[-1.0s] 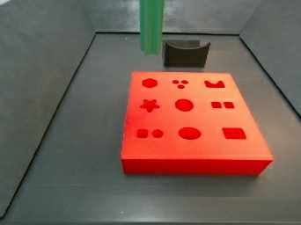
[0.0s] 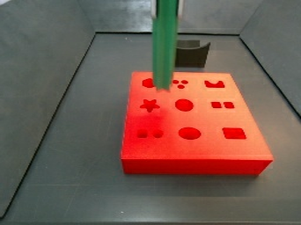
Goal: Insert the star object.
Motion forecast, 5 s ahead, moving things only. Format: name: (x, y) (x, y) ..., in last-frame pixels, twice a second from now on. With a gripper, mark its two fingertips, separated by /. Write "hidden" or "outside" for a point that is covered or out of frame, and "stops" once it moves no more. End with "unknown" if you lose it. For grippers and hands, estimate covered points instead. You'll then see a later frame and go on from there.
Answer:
green star peg: (165, 41) (169, 52) (165, 56) (158, 61) (152, 63) (157, 59) (165, 53) (161, 53) (157, 59) (153, 65) (151, 73)
gripper: (180, 13)/(150, 13) (183, 33)/(155, 29) (169, 45)/(146, 39) (166, 47)/(147, 39) (155, 51)/(137, 42) (166, 44)/(147, 37) (167, 35)/(148, 27) (166, 40)/(147, 31) (159, 47)/(141, 38) (158, 53)/(139, 45) (157, 61)/(138, 53)

